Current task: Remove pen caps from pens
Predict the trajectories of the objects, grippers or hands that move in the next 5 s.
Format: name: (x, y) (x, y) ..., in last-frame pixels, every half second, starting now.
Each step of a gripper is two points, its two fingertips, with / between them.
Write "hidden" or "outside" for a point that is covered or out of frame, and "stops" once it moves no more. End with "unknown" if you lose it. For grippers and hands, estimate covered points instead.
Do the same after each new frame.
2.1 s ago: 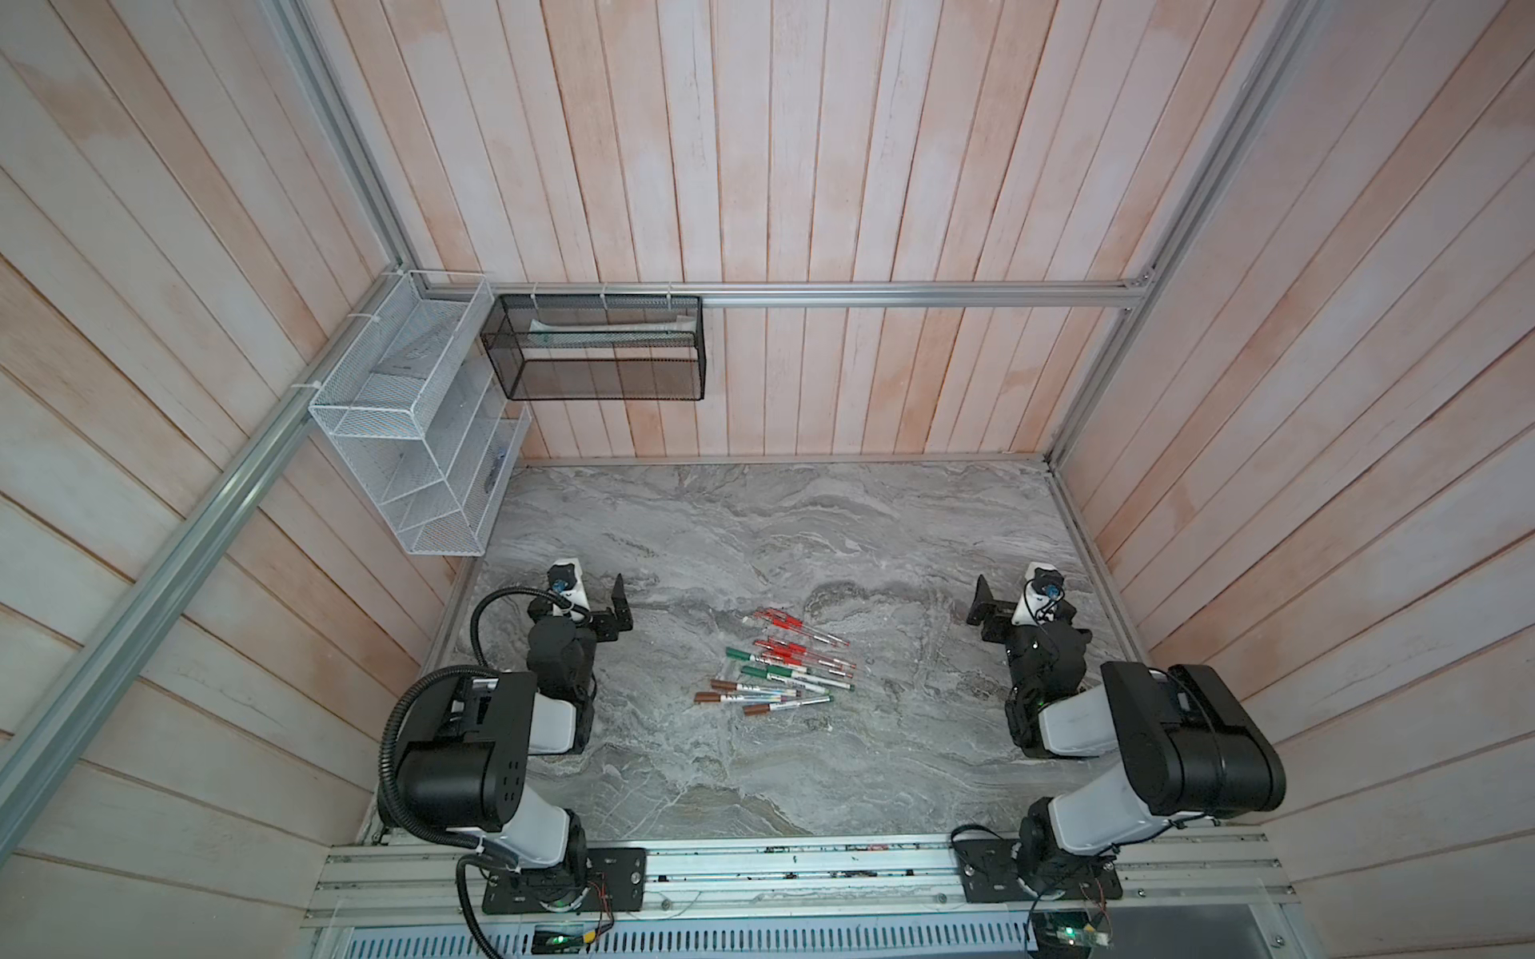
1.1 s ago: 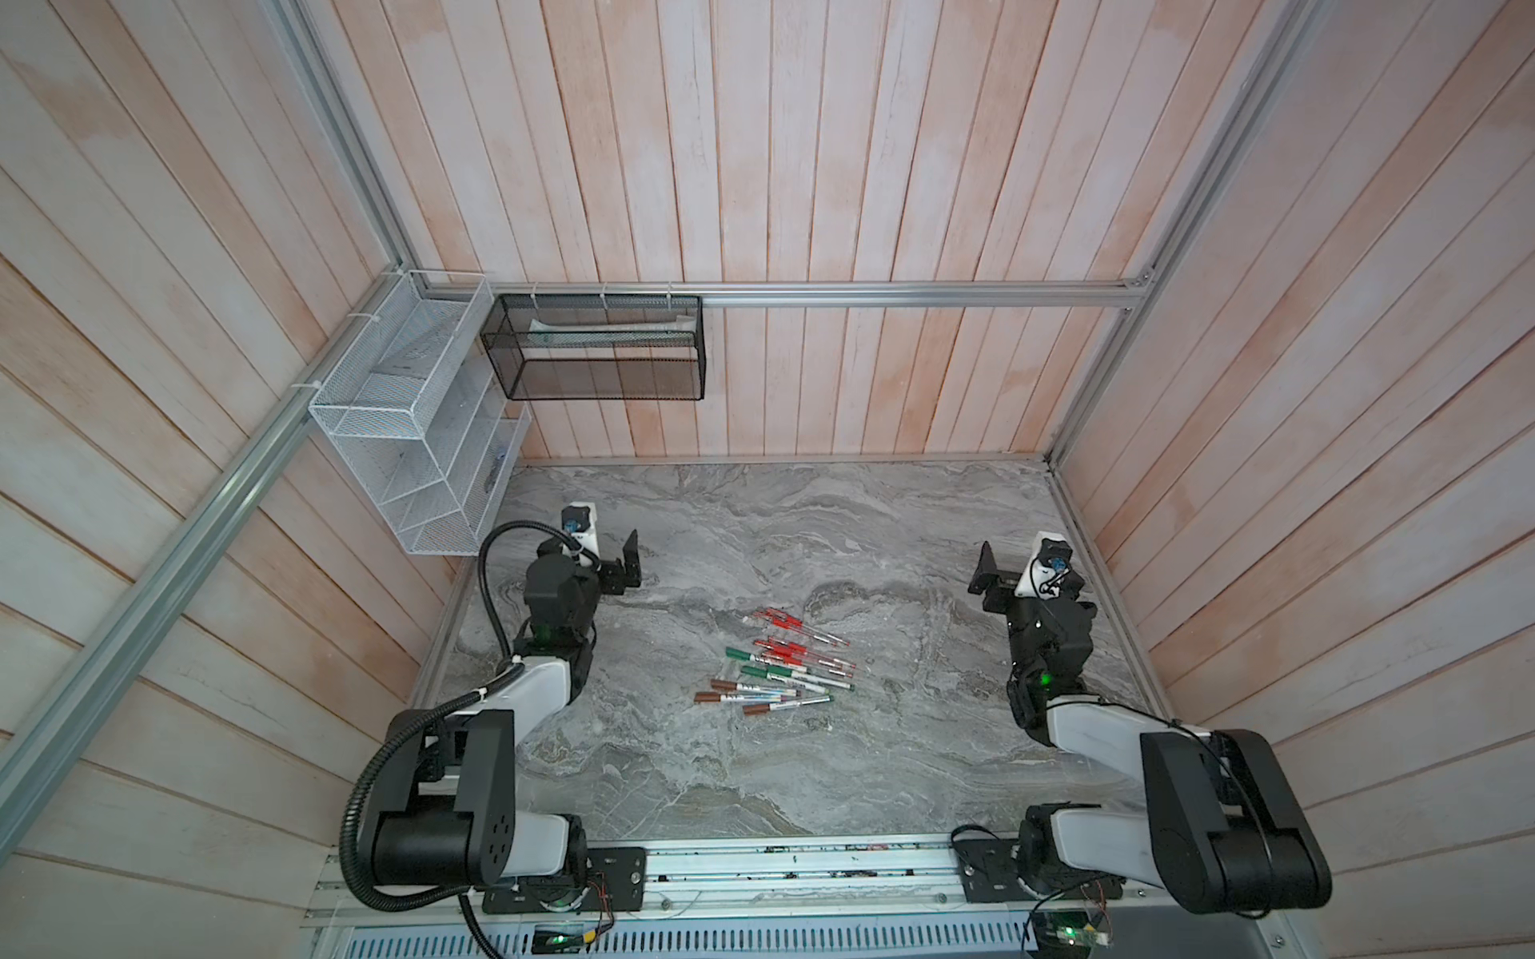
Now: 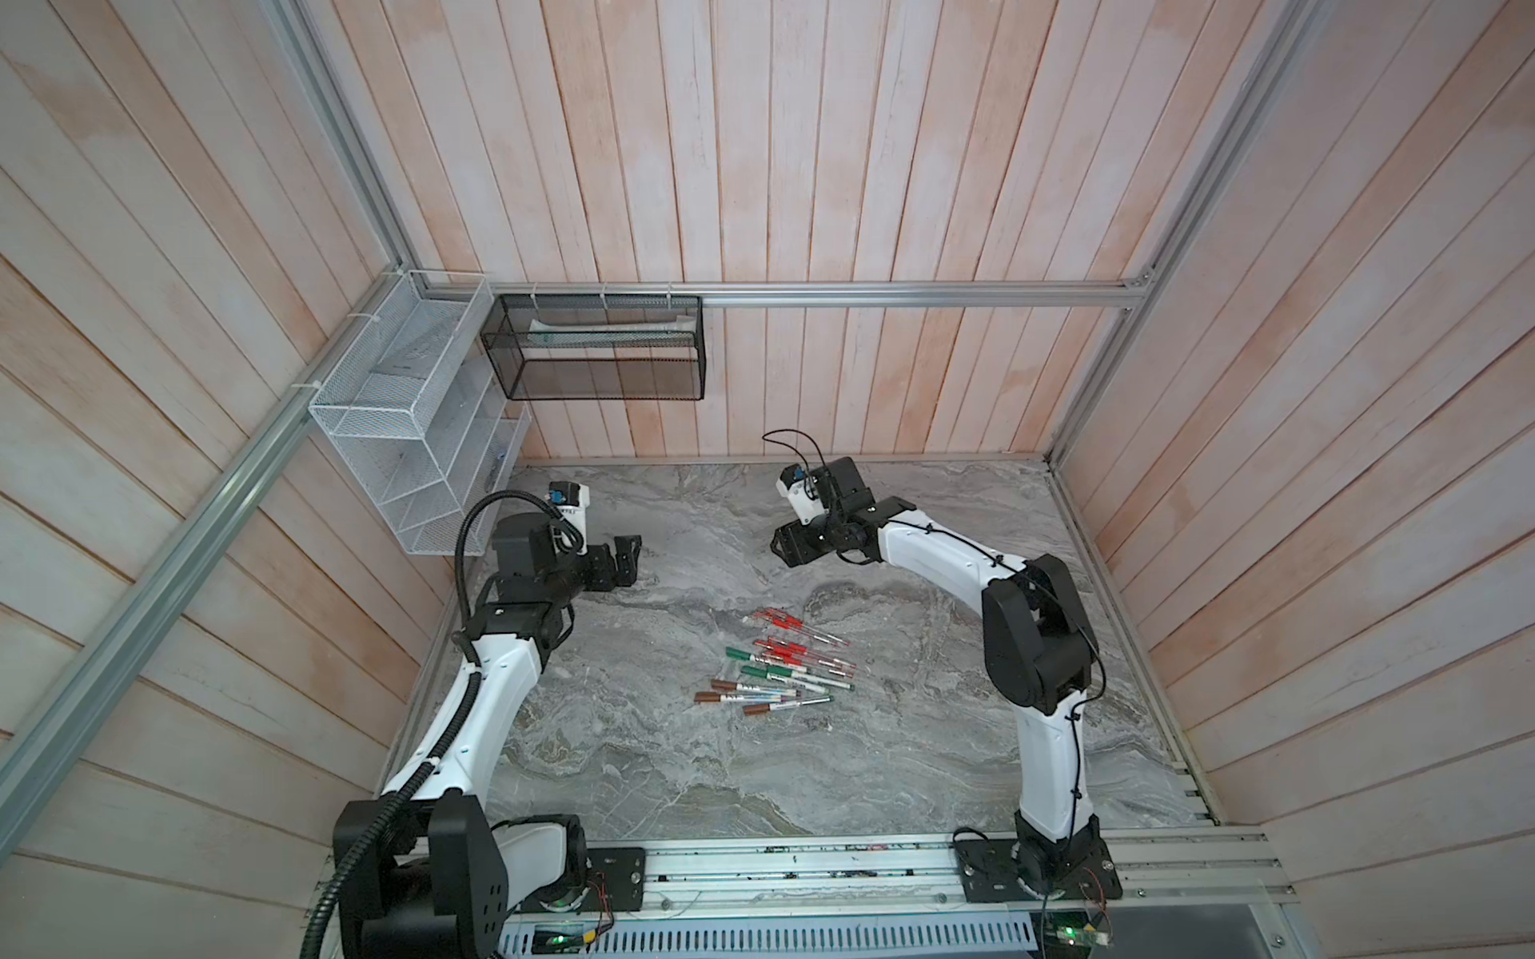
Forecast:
red gel pen: (806, 628) (806, 628) (806, 628) (806, 628) (808, 630) (806, 628) (807, 628) (809, 627) (812, 605) (814, 552) (814, 522)
translucent red pen cap: (772, 611) (772, 611) (772, 611) (773, 611) (777, 611) (777, 609) (780, 608) (787, 606) (795, 580) (805, 520) (814, 486)
robot's left gripper: (583, 541)/(639, 541) (583, 541)/(638, 541) (581, 541)/(637, 541) (580, 541)/(635, 540) (578, 542)/(634, 541) (577, 543)/(633, 541) (576, 543)/(632, 541) (574, 543)/(630, 541) (575, 543)/(630, 541) (657, 500)/(704, 507) (754, 521)/(782, 534)
robot's right gripper: (771, 548)/(800, 534) (754, 590)/(777, 575) (759, 603)/(782, 588) (761, 617)/(779, 603) (767, 614)/(780, 603) (774, 596)/(787, 586) (776, 608)/(785, 601) (777, 604)/(783, 599) (782, 593)/(786, 590) (791, 523)/(794, 521) (818, 471)/(820, 471)

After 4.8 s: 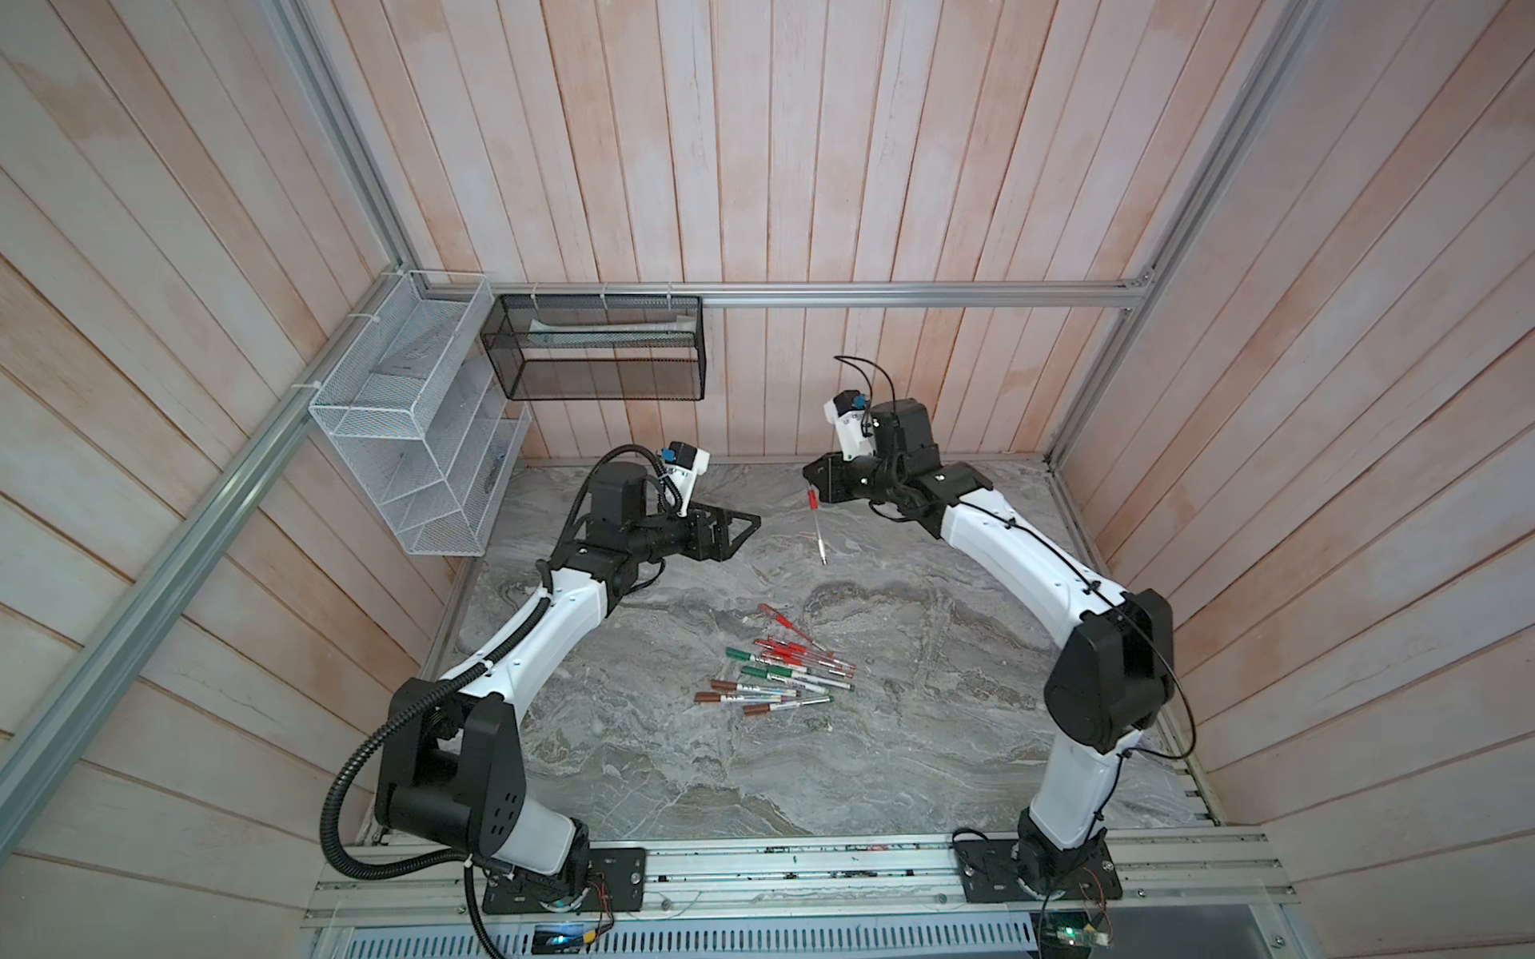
red gel pen: (815, 520) (808, 518) (797, 509) (791, 508) (765, 501) (776, 508) (787, 516) (797, 546) (718, 525) (657, 535) (647, 559)
translucent red pen cap: (811, 484) (813, 481) (805, 470) (801, 470) (779, 465) (793, 474) (807, 484) (887, 455) (939, 472) (945, 531) (953, 569)
robot's left gripper: (721, 512)/(759, 522) (783, 542)/(805, 553) (785, 538)/(800, 544) (796, 543)/(798, 544) (759, 533)/(762, 535) (765, 540)/(768, 542) (769, 548)/(772, 551) (794, 564)/(796, 567) (741, 563)/(744, 565) (650, 576)/(653, 576) (651, 584)/(655, 584)
robot's right gripper: (804, 472)/(808, 471) (810, 479)/(811, 480) (806, 461)/(808, 461) (803, 462)/(804, 462) (810, 475)/(817, 484) (785, 468)/(791, 476) (786, 474)/(787, 476) (872, 440)/(873, 443) (944, 445)/(945, 447) (947, 514)/(949, 515) (955, 549)/(959, 550)

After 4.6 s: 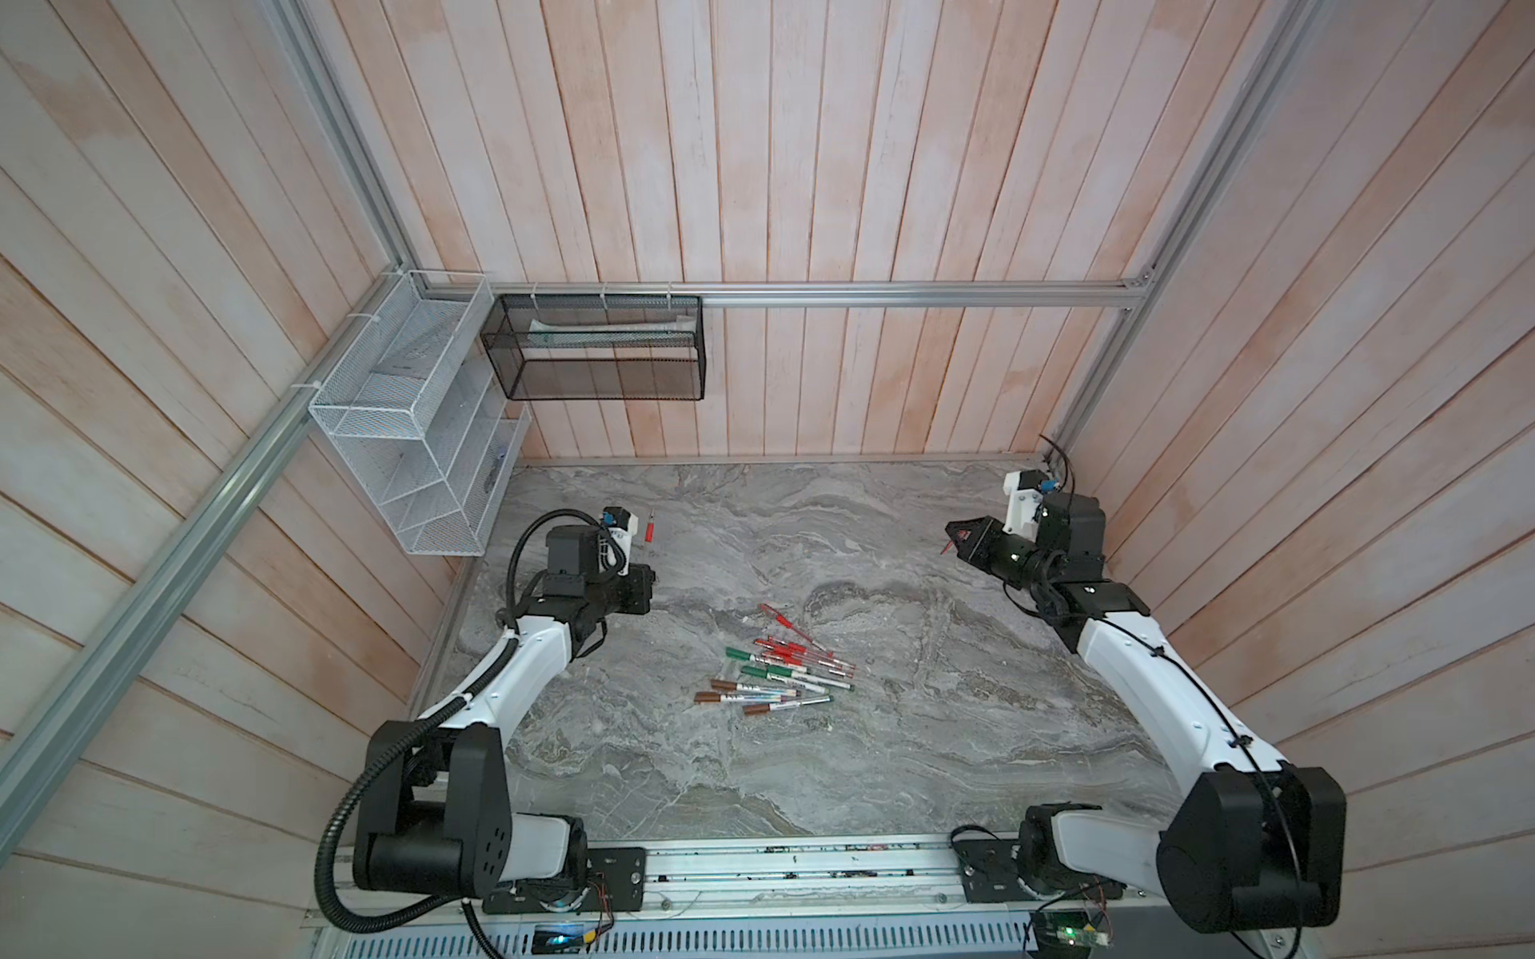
red gel pen: (645, 544) (647, 565) (643, 586) stops
translucent red pen cap: (947, 547) (954, 577) (947, 597) (947, 599) (946, 599) (943, 593) (936, 575) (927, 569) (924, 566) (923, 566) hidden
robot's left gripper: (650, 577)/(653, 577) (651, 587)/(654, 587) (648, 604)/(652, 604) (645, 608)/(653, 607) (632, 577)/(652, 575) (591, 557)/(630, 555) (560, 554)/(607, 548) stops
robot's right gripper: (950, 526)/(953, 528) (954, 557)/(959, 558) (946, 578)/(950, 579) (946, 585)/(950, 586) (944, 586)/(948, 587) (939, 585)/(952, 586) (931, 570)/(949, 571) (918, 571)/(936, 578) (905, 545)/(935, 555) (884, 539)/(928, 546) (846, 561)/(883, 560)

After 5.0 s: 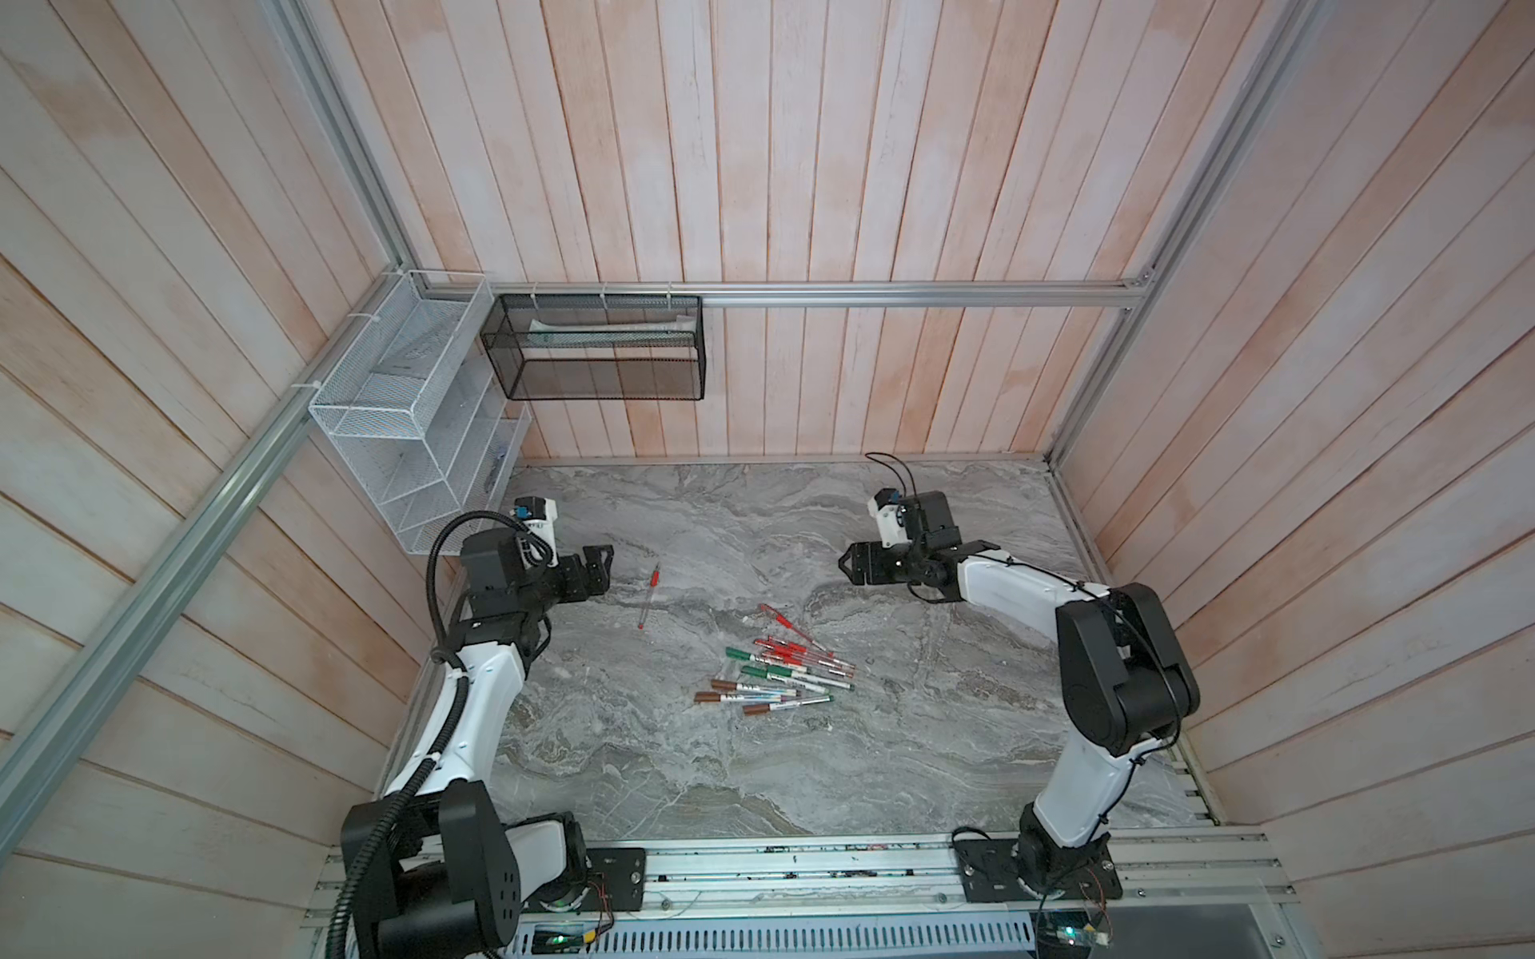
red gel pen: (799, 631) (799, 631) (800, 631) (806, 616) (821, 541) (807, 515) (771, 524) (753, 526) stops
translucent red pen cap: (767, 611) (767, 611) (770, 610) (785, 590) (814, 508) (814, 476) (780, 481) (757, 483) stops
robot's left gripper: (560, 556)/(611, 550) (554, 557)/(606, 550) (552, 557)/(604, 550) (553, 557)/(604, 550) (585, 515)/(633, 515) (693, 514)/(724, 519) (734, 541)/(753, 551) (745, 546)/(756, 552) (756, 556)/(758, 556) (743, 556)/(746, 558) (742, 561)/(745, 562)
robot's right gripper: (840, 564)/(876, 562) (784, 608)/(804, 599) (786, 625)/(798, 618) (791, 618)/(793, 616) (801, 560)/(805, 559) (815, 506)/(816, 507) (771, 515)/(771, 515) (752, 518)/(752, 518) (748, 515)/(748, 515) (783, 505)/(783, 509) (761, 477)/(773, 486)

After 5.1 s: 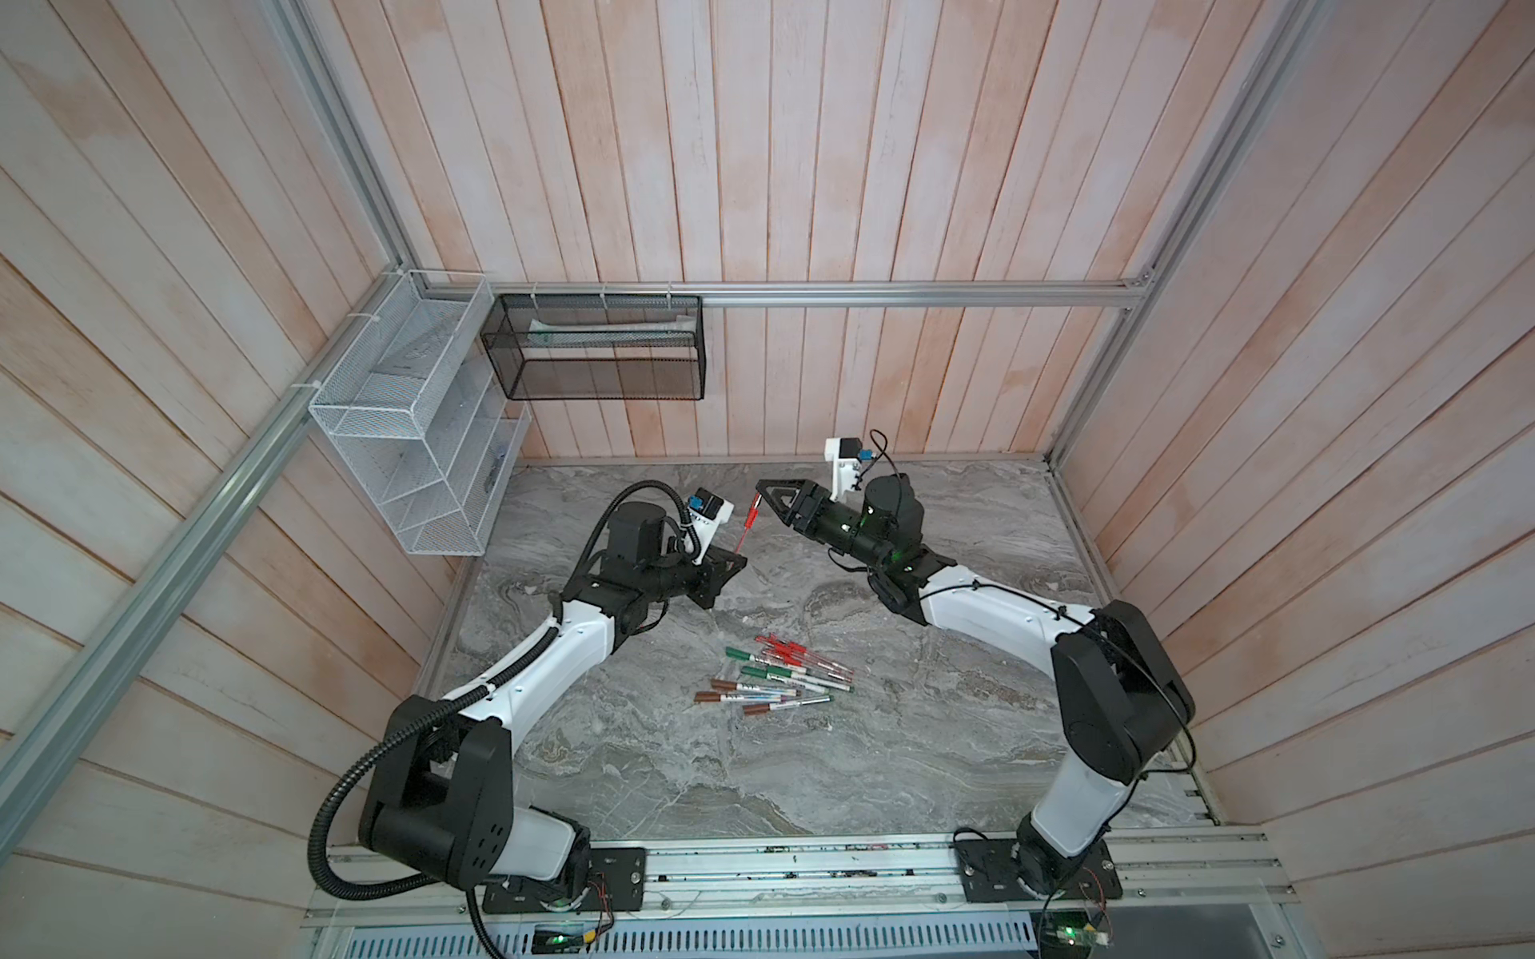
red gel pen: (744, 532) (748, 537) (767, 544) (758, 544) (725, 559) (692, 574) (672, 588) (674, 602) stops
translucent red pen cap: (760, 496) (765, 501) (806, 496) (916, 472) (928, 505) (940, 537) (948, 560) (949, 569) (942, 588) (928, 602) (930, 602)
robot's left gripper: (742, 561)/(745, 562) (744, 566)/(747, 568) (760, 570)/(763, 572) (750, 571)/(753, 573) (694, 565)/(698, 567) (672, 600)/(675, 601) (670, 610)/(674, 610) (664, 613)/(675, 614) (651, 579)/(681, 585) (599, 559)/(653, 562) (583, 557)/(637, 557)
robot's right gripper: (758, 484)/(771, 493) (753, 490)/(755, 491) (806, 472)/(808, 474) (921, 453)/(922, 455) (955, 478)/(957, 480) (957, 519)/(959, 521) (953, 540)/(956, 542) (953, 549)/(955, 551) (946, 569)/(948, 571) (930, 585)/(932, 588) (925, 583)/(932, 591)

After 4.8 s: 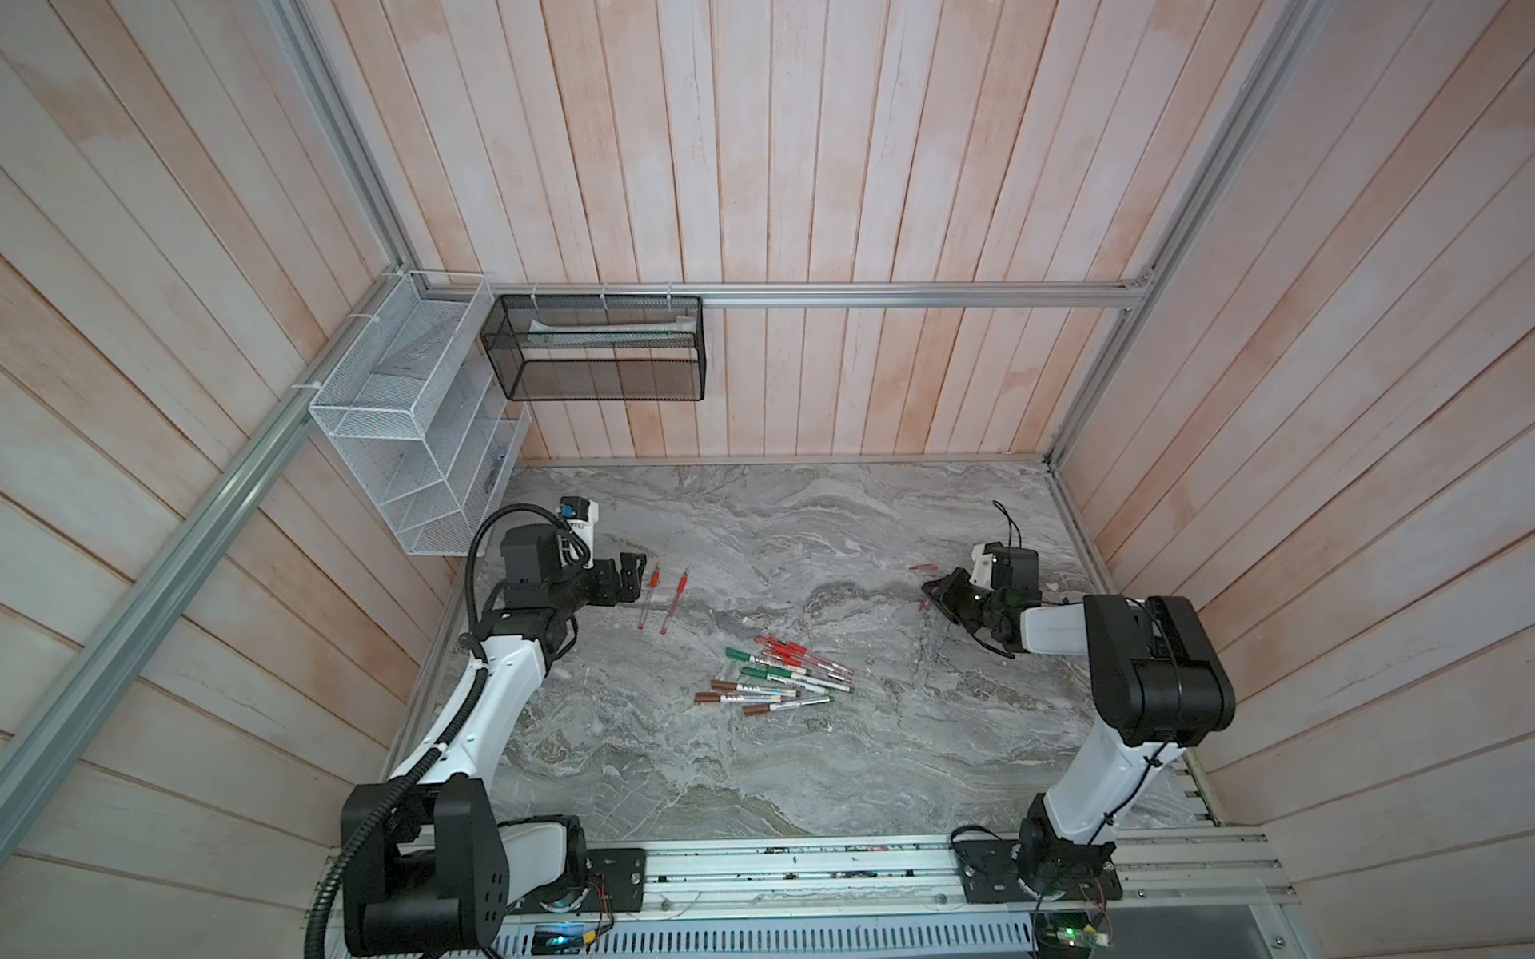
capped red gel pen: (803, 652) (803, 652) (803, 652) (803, 652) (803, 652) (817, 636) (835, 580) (842, 535) (804, 538) (773, 543) (755, 547)
robot's left gripper: (590, 557)/(644, 559) (582, 558)/(636, 557) (582, 558)/(636, 556) (575, 557)/(629, 555) (569, 558)/(623, 554) (567, 558)/(621, 553) (572, 558)/(625, 554) (635, 487)/(679, 494) (701, 534)/(722, 536) (741, 553)/(759, 562) (753, 554)/(762, 559)
robot's right gripper: (924, 586)/(928, 590) (937, 577)/(947, 588) (856, 561)/(881, 561) (798, 631)/(817, 622) (797, 651)/(814, 640) (805, 642)/(813, 637) (816, 623)/(820, 620) (848, 519)/(851, 519) (814, 526)/(815, 527) (771, 526)/(771, 527) (758, 532)/(758, 533)

